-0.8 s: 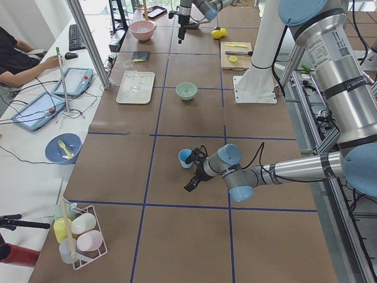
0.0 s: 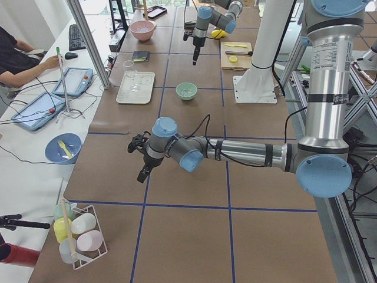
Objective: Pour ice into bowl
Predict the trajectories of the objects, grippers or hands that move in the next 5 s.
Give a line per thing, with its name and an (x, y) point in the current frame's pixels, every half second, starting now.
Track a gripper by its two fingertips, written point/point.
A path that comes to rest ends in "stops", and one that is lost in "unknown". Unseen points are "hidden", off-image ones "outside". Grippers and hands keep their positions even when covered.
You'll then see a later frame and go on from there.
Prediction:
green bowl: (186, 91) (186, 91) (186, 91) (186, 91) (187, 91) (188, 91) (182, 65) (182, 52) (183, 43) (187, 42) (190, 40)
robot's left gripper: (142, 181)/(152, 167) (152, 178)/(160, 161) (158, 182)/(166, 164) stops
robot's right gripper: (193, 67)/(195, 61) (191, 80)/(193, 73) (187, 87)/(189, 80) (186, 89)/(188, 84) (188, 89)/(189, 87) (188, 84)/(188, 84) (184, 64)/(184, 64) (184, 46)/(184, 46) (188, 37)/(188, 37) (191, 37)/(192, 37) (193, 38)/(193, 38)

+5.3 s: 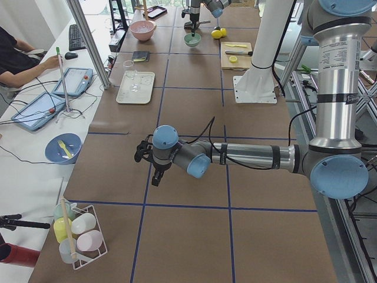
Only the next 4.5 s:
robot's left gripper: (157, 182)/(165, 165) (157, 182)/(164, 165) (157, 182)/(165, 165) (157, 182)/(164, 164) (153, 191)/(160, 173) (150, 200)/(157, 180) (152, 193)/(159, 174) (159, 194)/(166, 174) (154, 194)/(162, 174) (159, 204)/(165, 183)
robot's right gripper: (193, 38)/(193, 38) (193, 39)/(193, 38) (193, 39)/(193, 37) (189, 31)/(190, 27) (186, 18)/(187, 14) (185, 11)/(184, 6) (185, 11)/(184, 6) (188, 12)/(187, 7) (192, 11)/(190, 7) (192, 11)/(190, 7)

